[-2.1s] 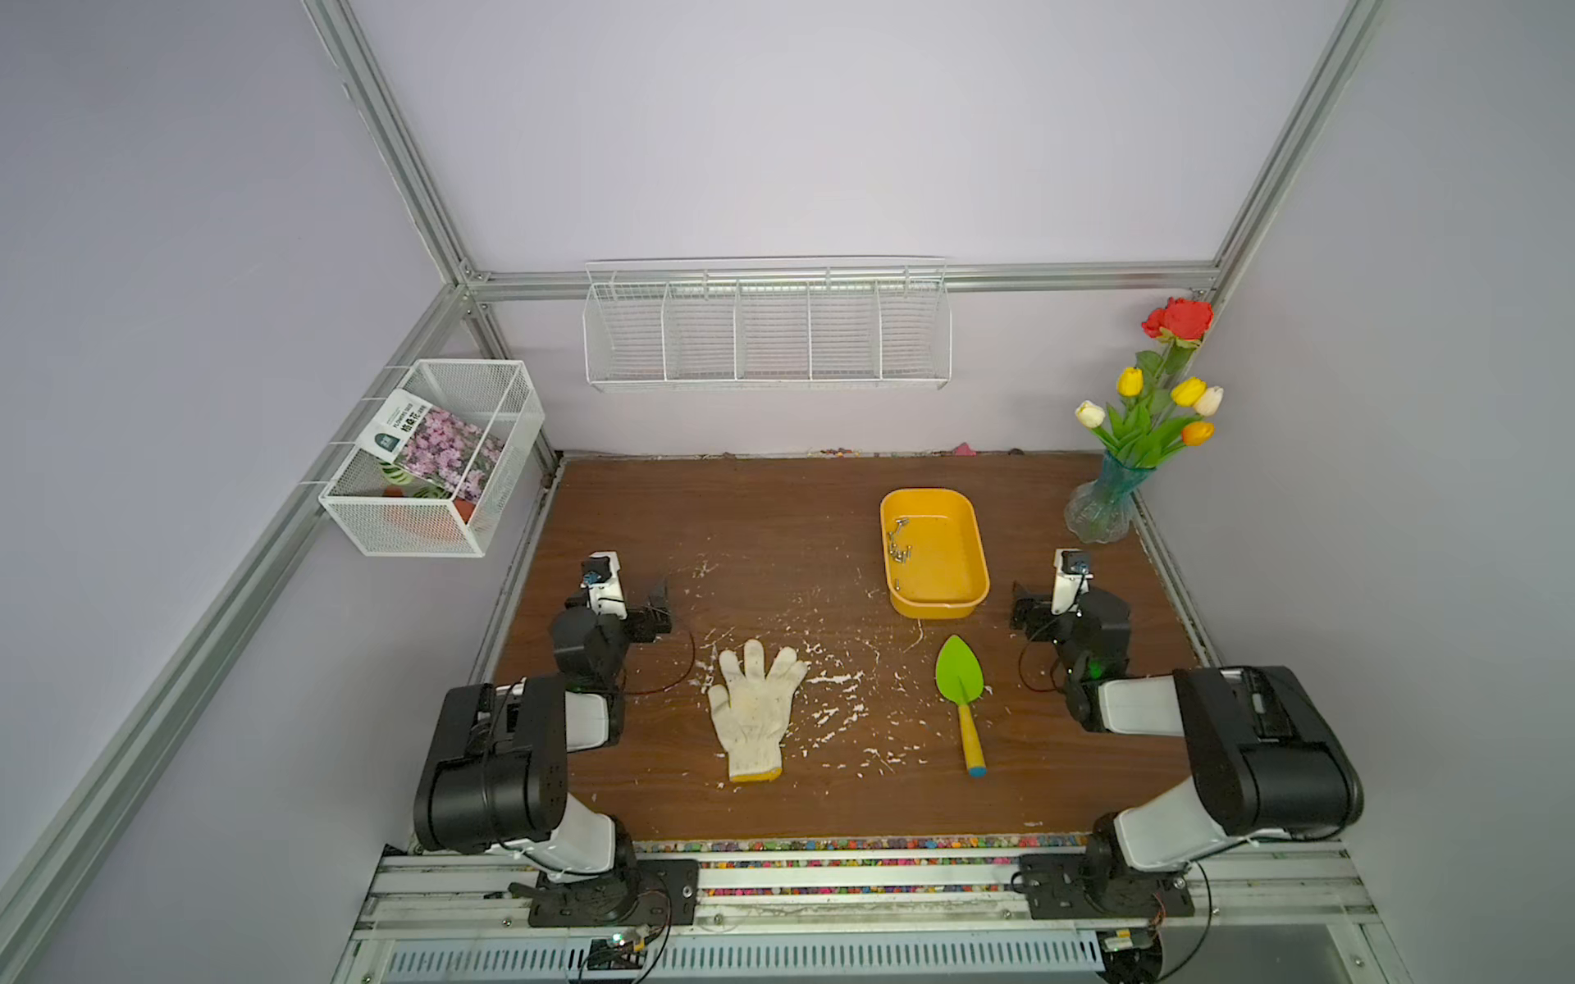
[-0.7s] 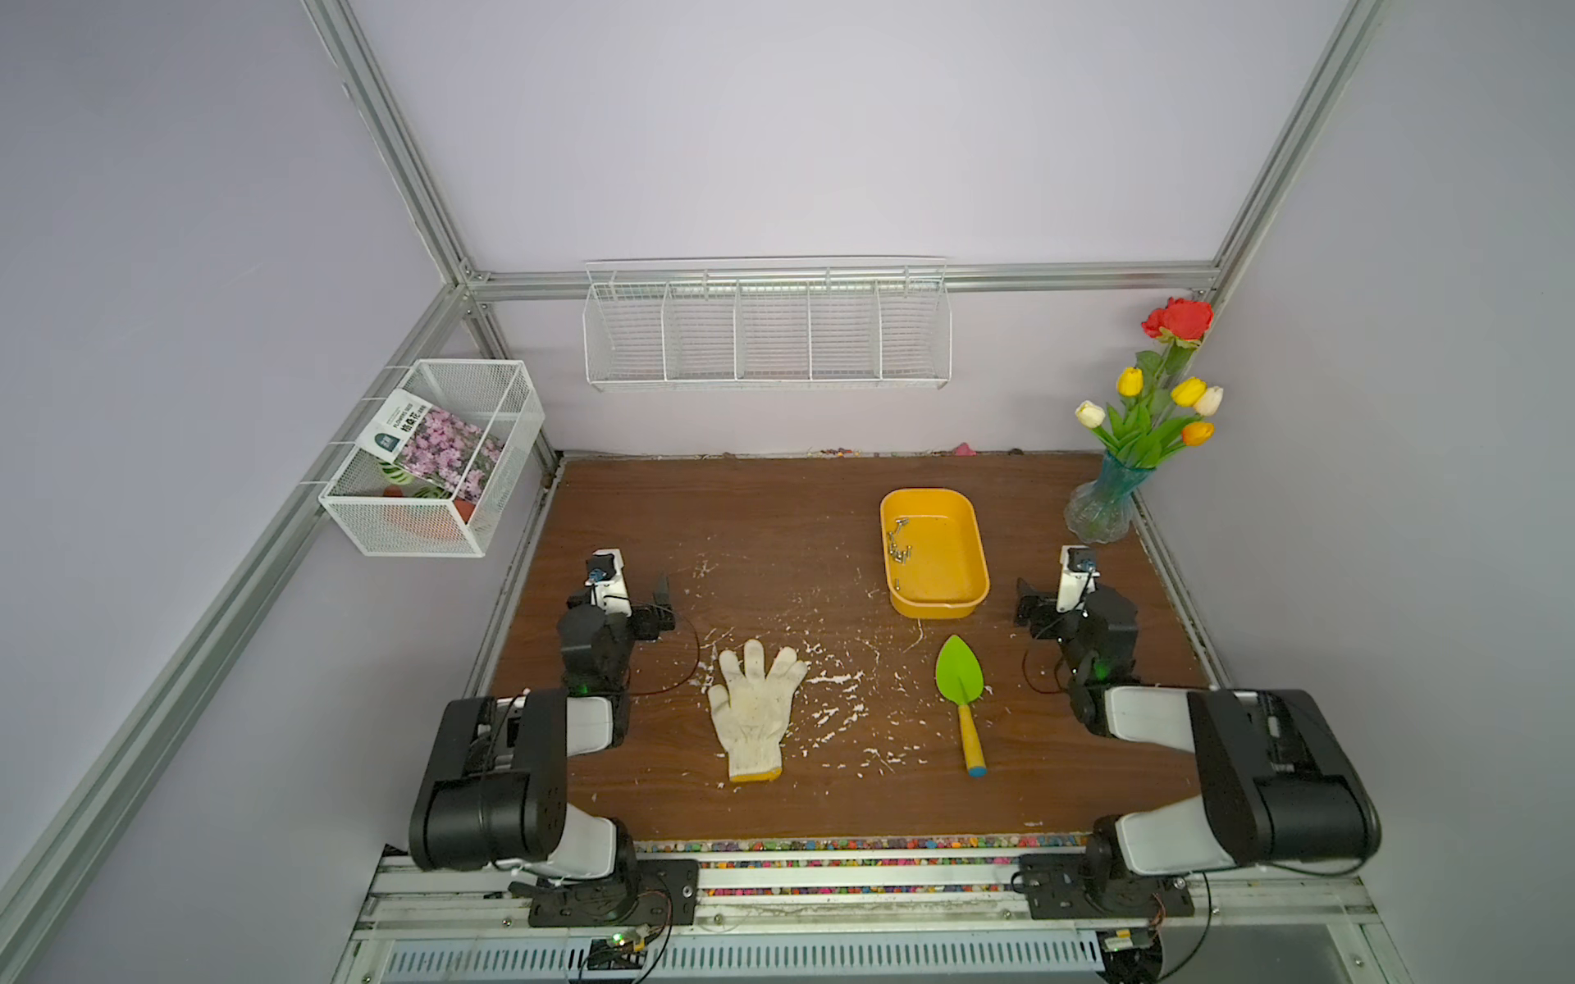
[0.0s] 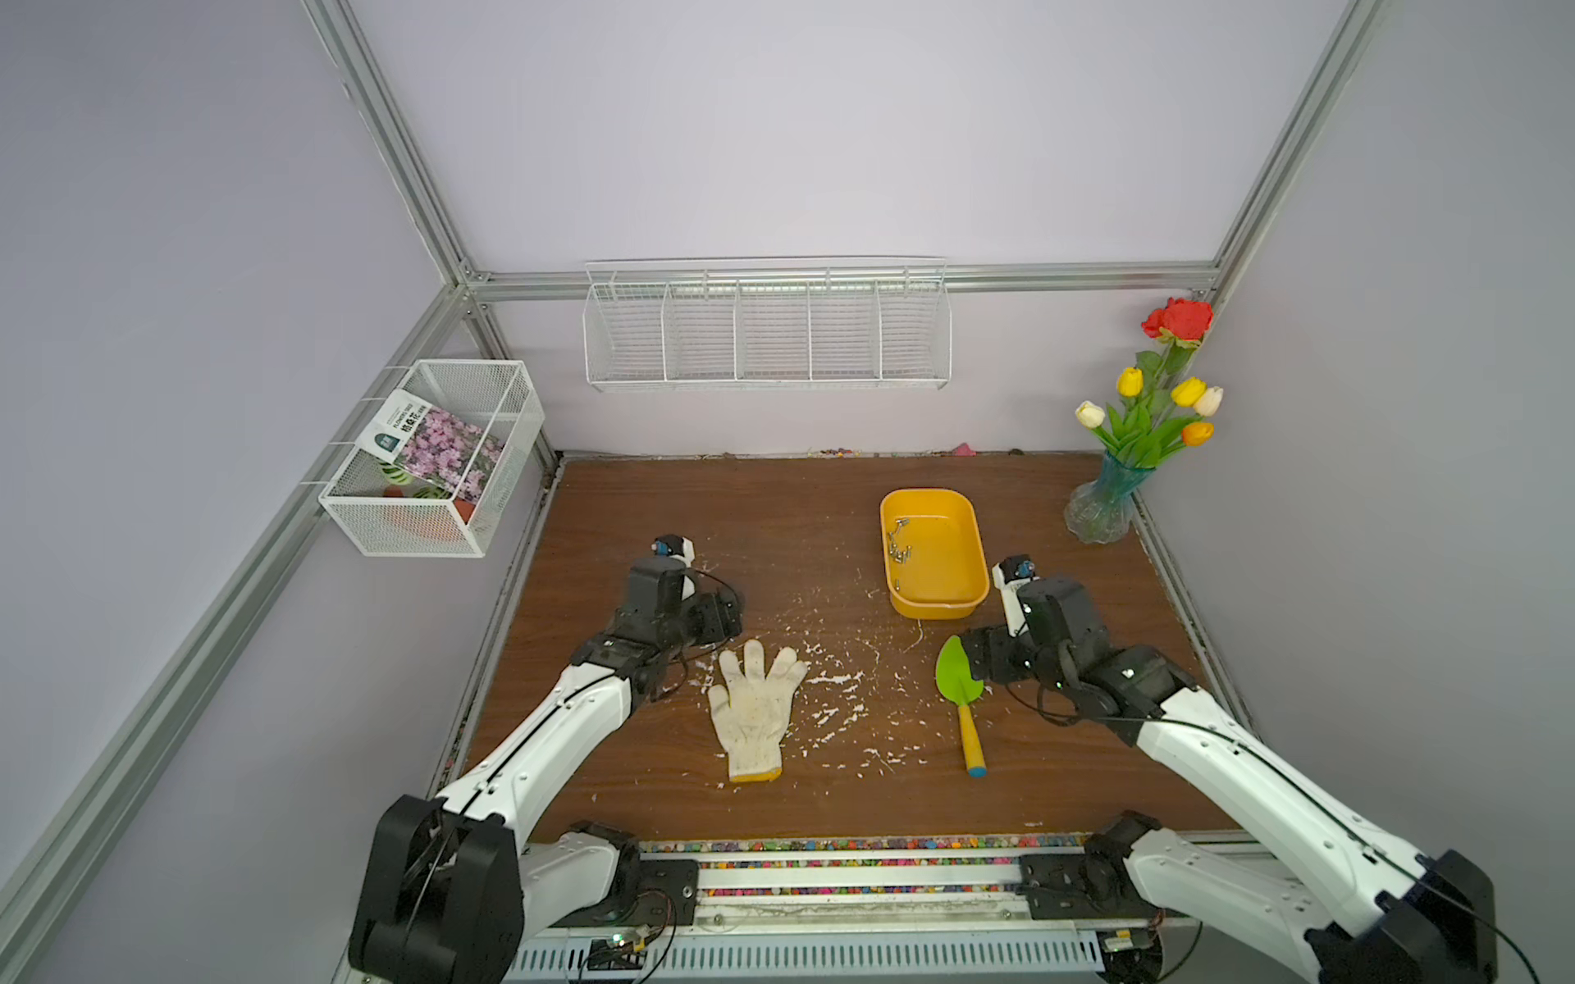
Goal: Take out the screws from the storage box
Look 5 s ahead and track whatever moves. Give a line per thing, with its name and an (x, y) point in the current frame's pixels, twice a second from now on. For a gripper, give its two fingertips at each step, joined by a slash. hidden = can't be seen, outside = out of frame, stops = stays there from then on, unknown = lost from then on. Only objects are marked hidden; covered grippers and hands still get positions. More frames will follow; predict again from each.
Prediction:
white work glove: (756, 708) (756, 708) (757, 706) (749, 679) (701, 586) (688, 570) stops
green trowel with yellow handle: (962, 696) (962, 696) (962, 696) (965, 694) (989, 675) (1039, 625) (1055, 600) stops
left gripper: (738, 605)/(736, 635) (754, 633)/(750, 662) (757, 658)/(752, 683) (745, 647)/(740, 663) (698, 557)/(693, 567) (684, 542)/(679, 552) (684, 535)/(679, 547) (700, 514)/(703, 536) (800, 521)/(799, 548) (874, 538)/(869, 566) (898, 551)/(890, 578)
right gripper: (962, 640)/(970, 676) (966, 676)/(974, 713) (961, 698)/(975, 728) (958, 720)/(982, 736) (981, 706)/(1003, 715) (1029, 649)/(1049, 656) (1043, 623)/(1067, 630) (1042, 608)/(1069, 619) (1029, 597)/(1048, 617) (1021, 594)/(1036, 619) (1015, 596)/(1033, 621)

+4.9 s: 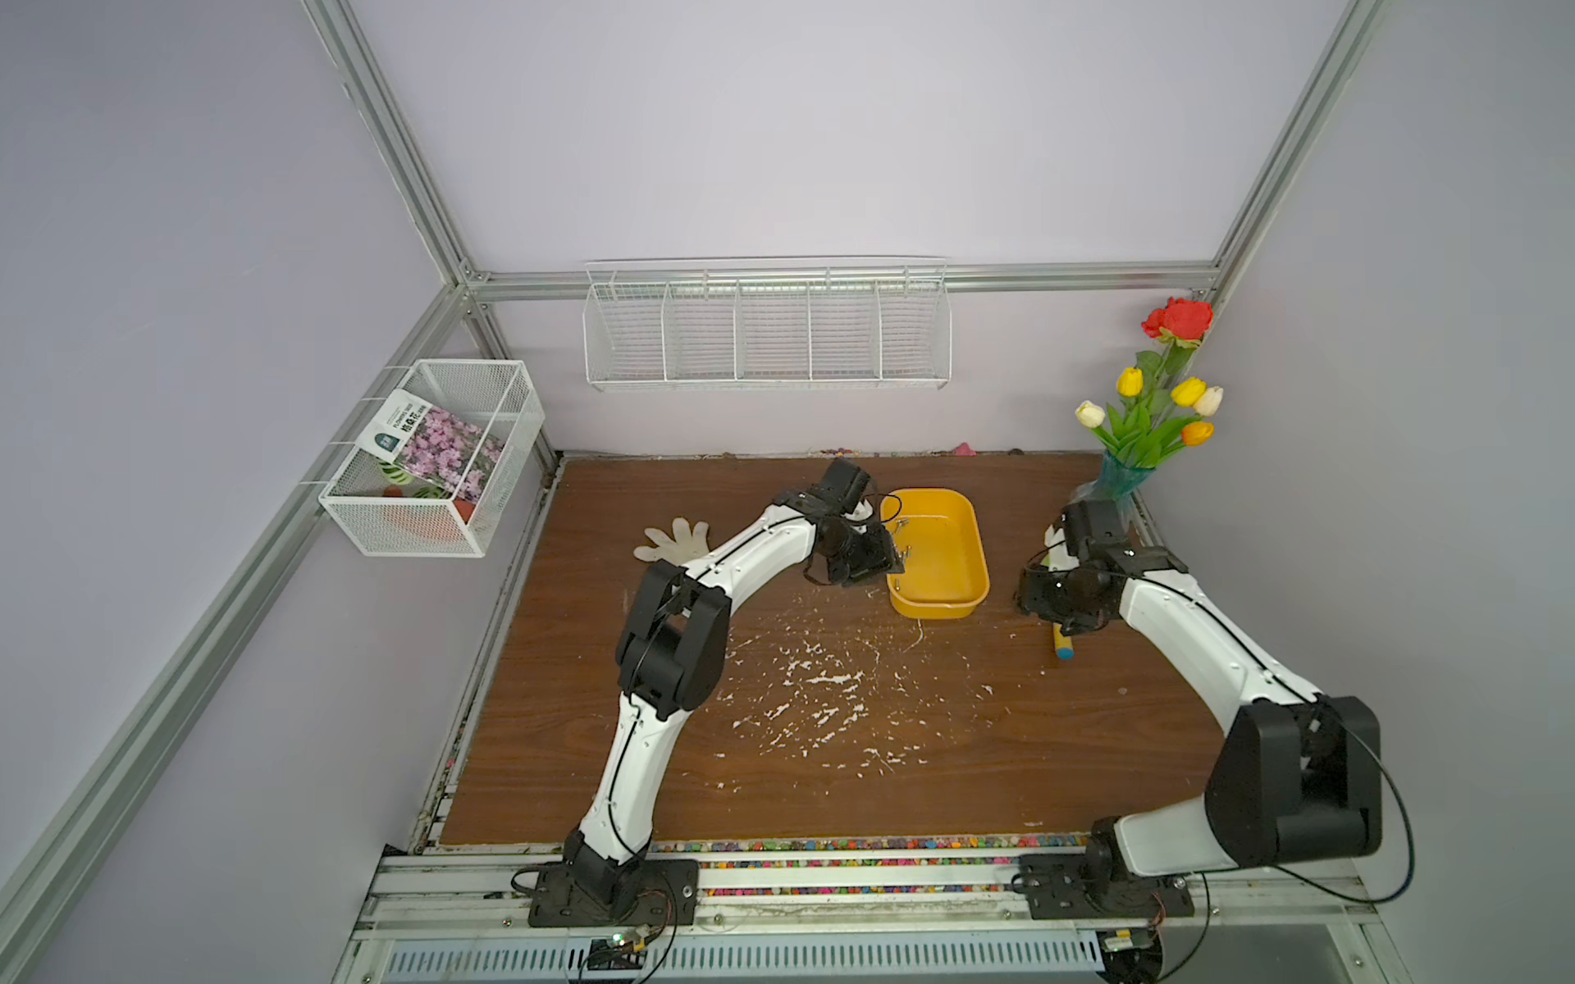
yellow storage box: (933, 553) (933, 553) (933, 553) (923, 559) (883, 583) (869, 632) stops
small silver screw: (898, 556) (898, 556) (898, 556) (888, 561) (845, 576) (834, 605) (837, 603) (834, 610) (834, 610) hidden hidden
left gripper: (898, 546)/(893, 576) (896, 571)/(879, 588) (896, 566)/(881, 576) (882, 570)/(869, 580) (843, 579)/(828, 589) (824, 635)/(810, 645) (829, 649)/(815, 657) (829, 659)/(812, 669) (834, 605)/(817, 632) (811, 583)/(789, 620) (787, 561)/(760, 608)
right gripper: (1016, 595)/(1034, 620) (1011, 600)/(1029, 625) (1009, 600)/(1026, 625) (1002, 601)/(1019, 625) (987, 605)/(1004, 630) (965, 617)/(979, 642) (938, 613)/(950, 640) (918, 608)/(930, 632) (888, 595)/(903, 622) (858, 615)/(872, 637) (827, 635)/(842, 652)

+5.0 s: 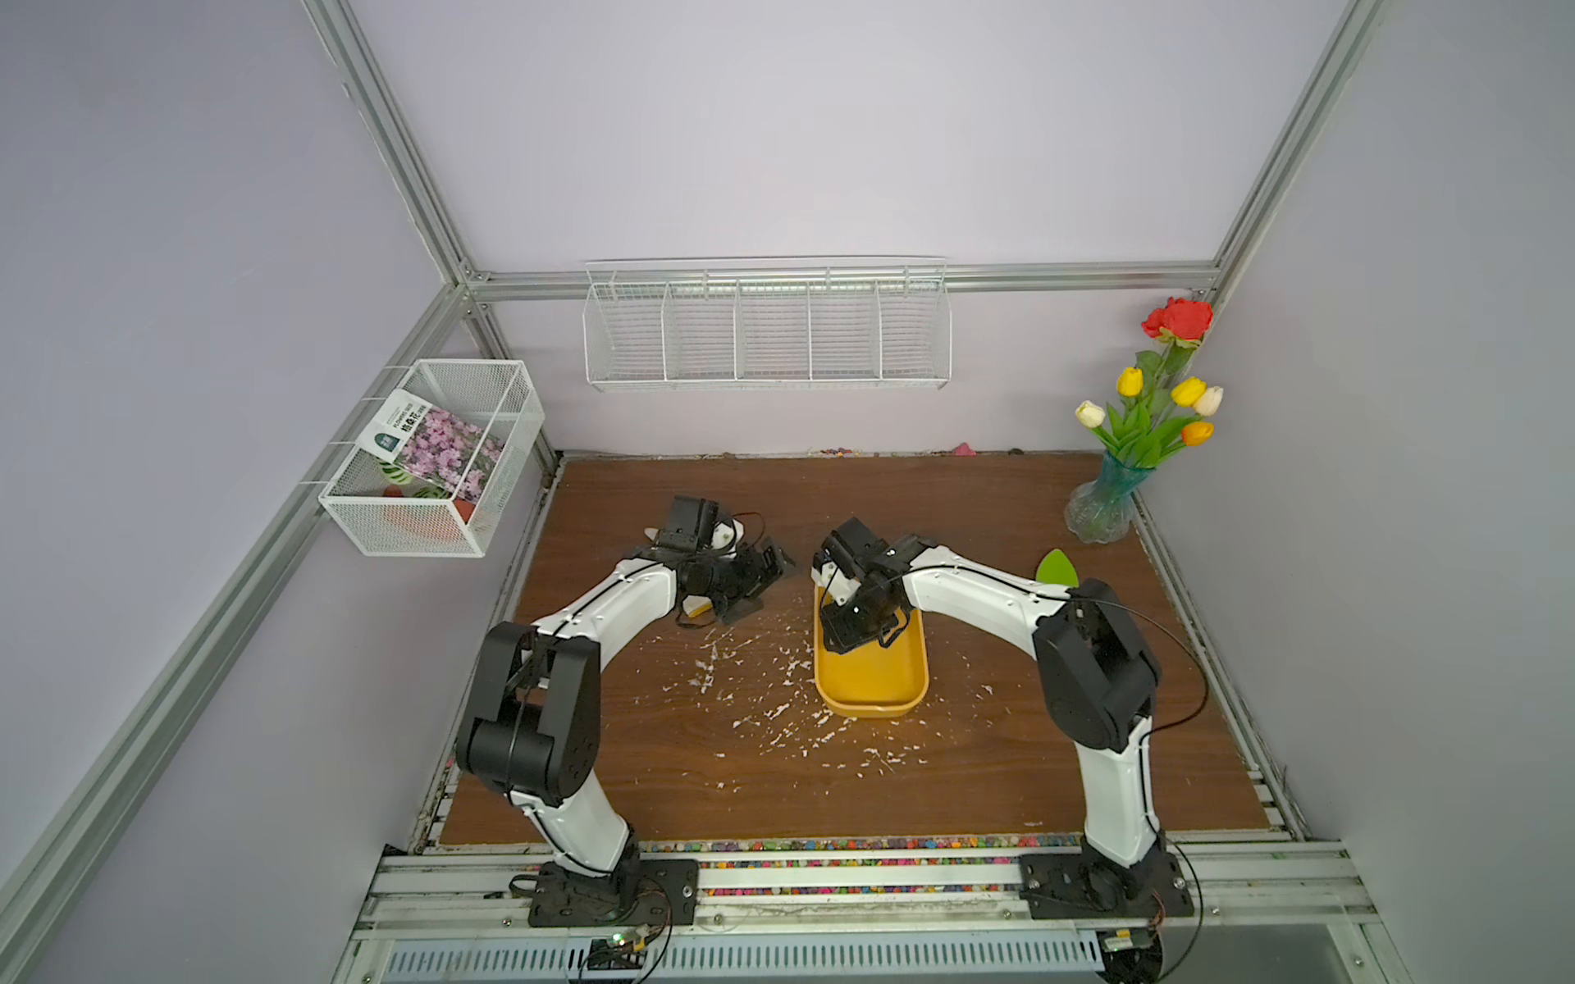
left gripper: (787, 561)/(760, 608) (792, 563)/(763, 608) (792, 574)/(758, 618) (792, 582)/(756, 624) (788, 583)/(752, 625) (790, 579)/(753, 621) (838, 546)/(821, 576) (881, 564)/(867, 591) (875, 604)/(858, 616) (866, 620)/(849, 617) (864, 620)/(851, 617)
right gripper: (827, 635)/(842, 652) (827, 632)/(842, 649) (823, 634)/(836, 648) (822, 635)/(832, 645) (828, 637)/(836, 645) (841, 639)/(848, 646) (904, 626)/(911, 634) (958, 641)/(965, 648) stops

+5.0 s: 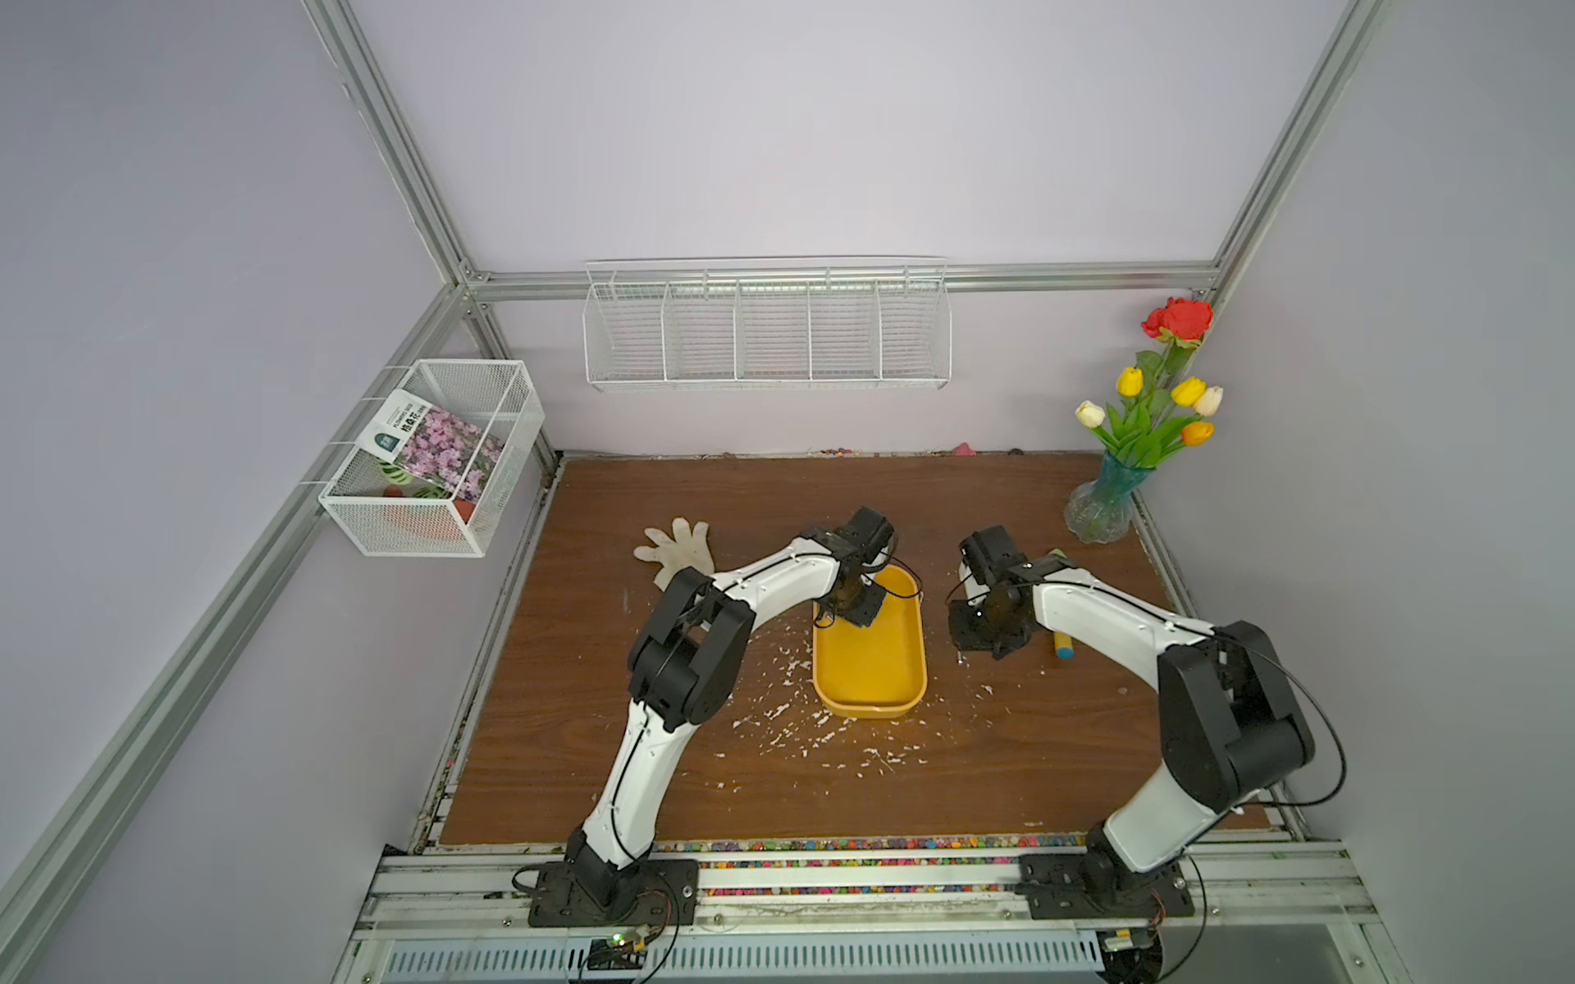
left gripper: (864, 620)/(851, 617) (861, 617)/(854, 617) (827, 631)/(821, 633) (794, 644)/(788, 648) (782, 651)/(777, 656) (783, 653)/(778, 658) (783, 654)/(778, 659) (783, 654)/(776, 661) (786, 649)/(772, 661) (789, 627)/(777, 639) (817, 601)/(805, 614)
right gripper: (952, 642)/(967, 652) (955, 625)/(970, 637) (910, 617)/(924, 630) (865, 608)/(879, 623) (836, 608)/(851, 623) (829, 610)/(844, 623) (826, 610)/(838, 621) (826, 613)/(835, 621) (833, 617)/(840, 624) (846, 624)/(854, 631) (889, 626)/(896, 633)

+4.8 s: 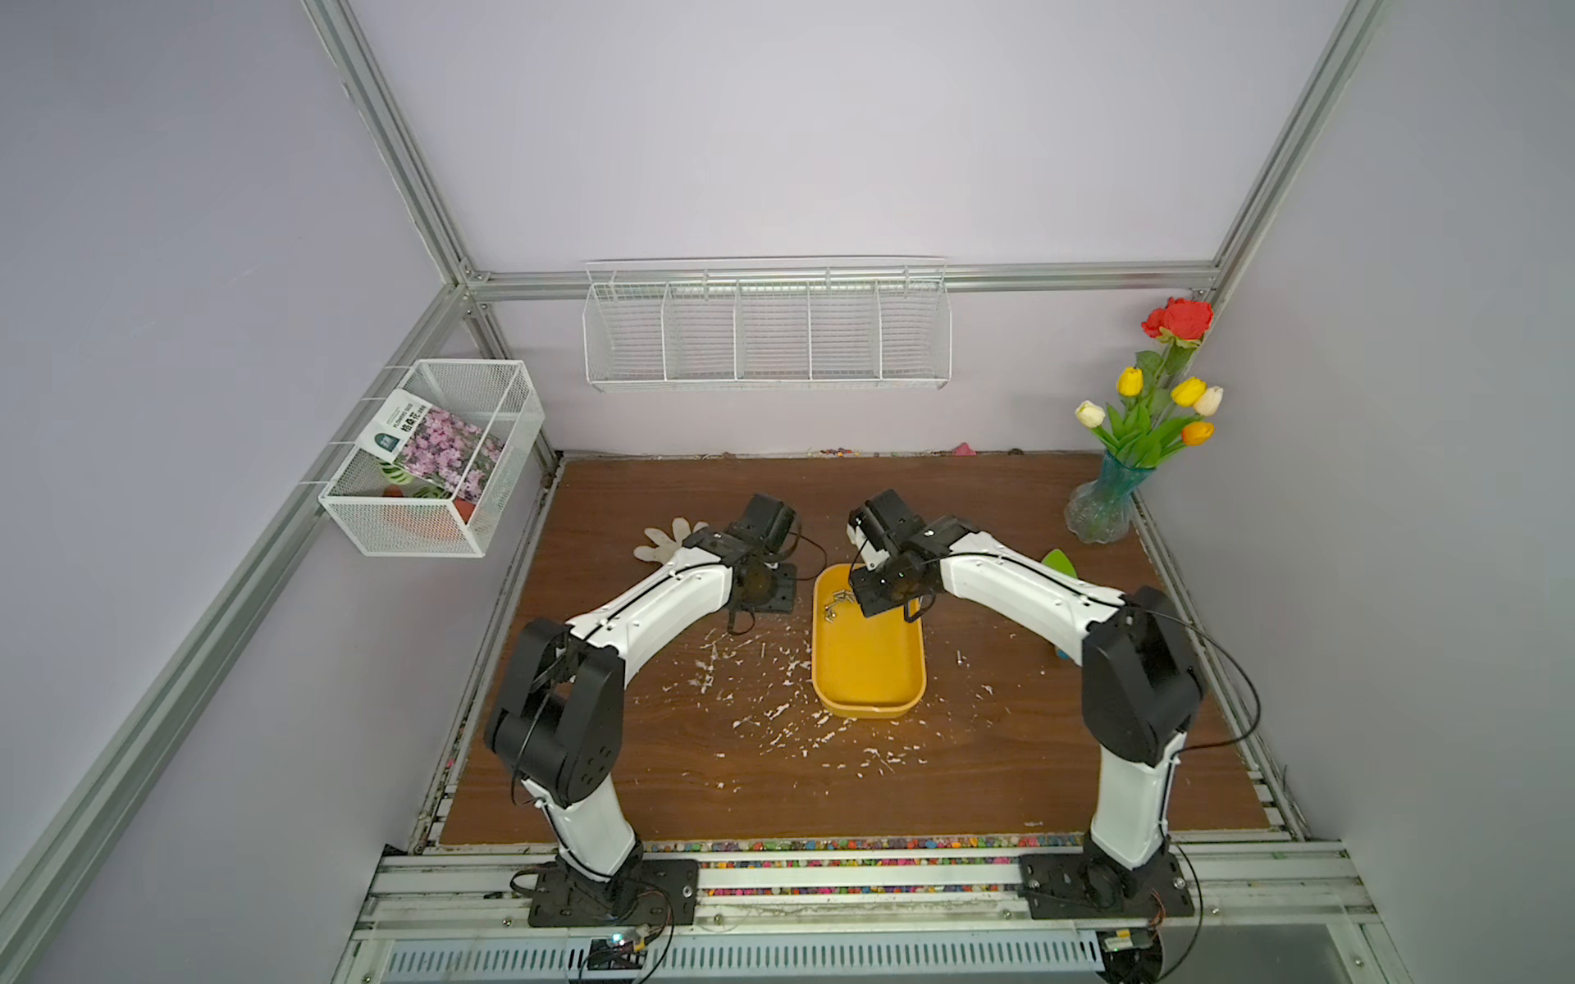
left gripper: (795, 600)/(785, 615) (842, 602)/(828, 614) (872, 609)/(855, 617) (866, 626)/(851, 626) (861, 630)/(851, 629) (843, 608)/(836, 611) (806, 584)/(801, 592) (790, 605)/(785, 613) stops
right gripper: (861, 610)/(869, 617) (920, 644)/(928, 651) (957, 667)/(965, 675) (952, 669)/(961, 676) (950, 664)/(963, 672) (928, 634)/(943, 647) (873, 603)/(887, 620) (829, 613)/(844, 627) stops

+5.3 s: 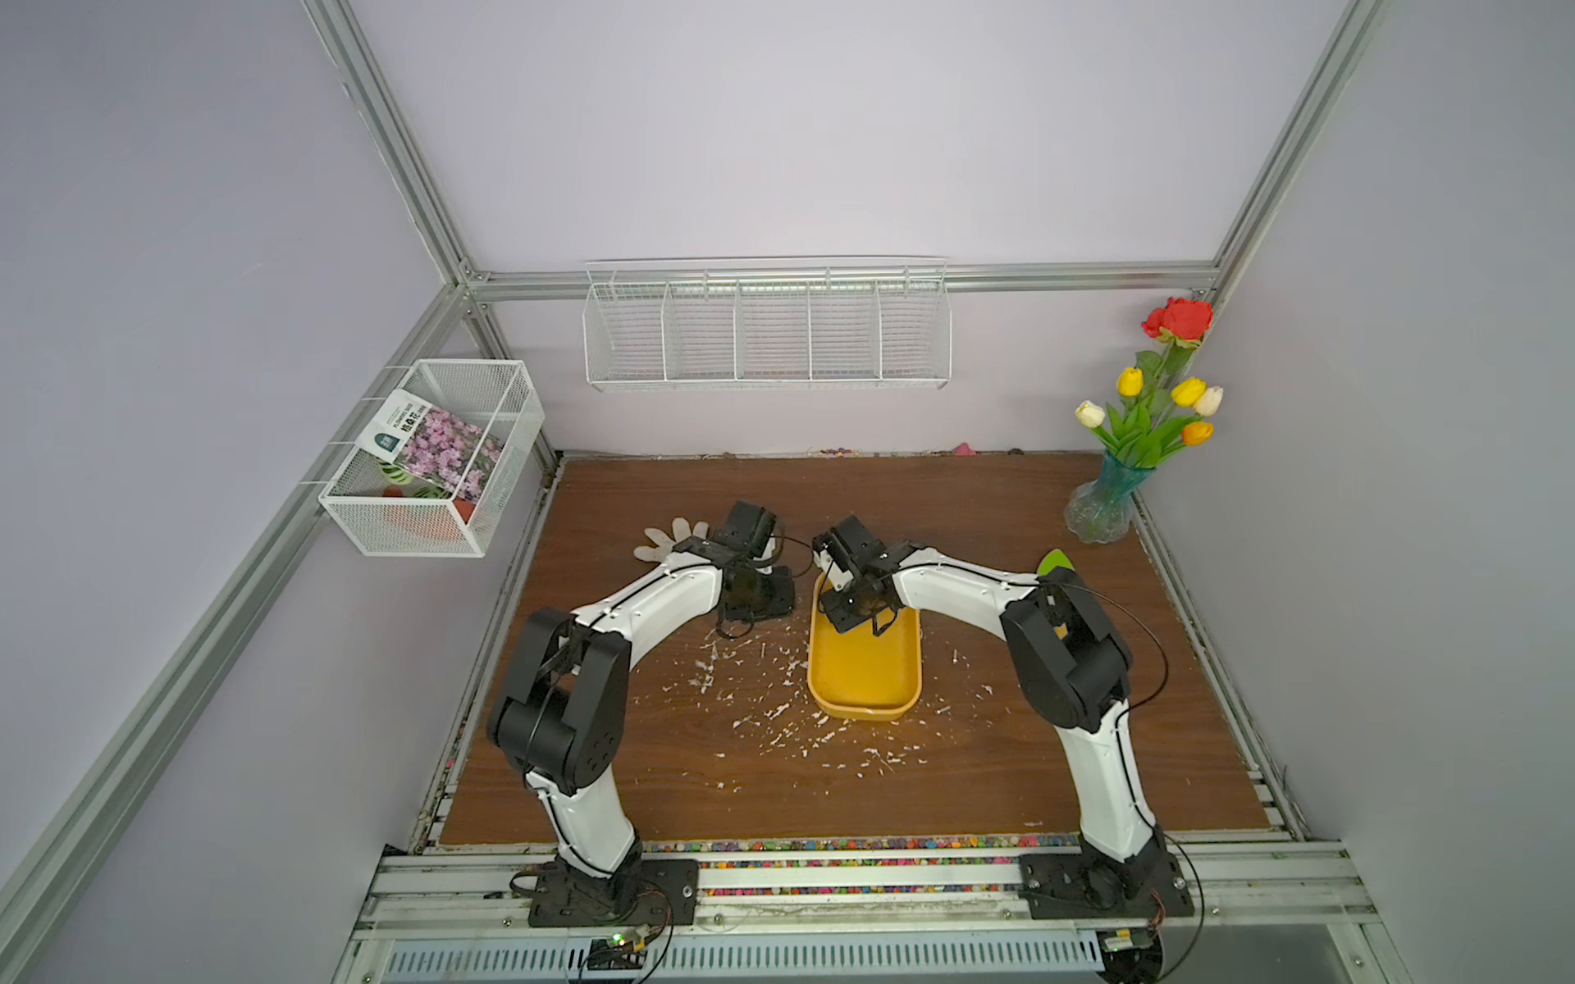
left gripper: (792, 605)/(787, 613) (795, 597)/(790, 606) (813, 589)/(807, 600) (862, 597)/(852, 609) (873, 617)/(861, 626) stops
right gripper: (827, 620)/(837, 630) (838, 620)/(845, 627) (867, 619)/(875, 627) (936, 636)/(943, 643) (956, 680)/(963, 688) (949, 686)/(957, 693) stops

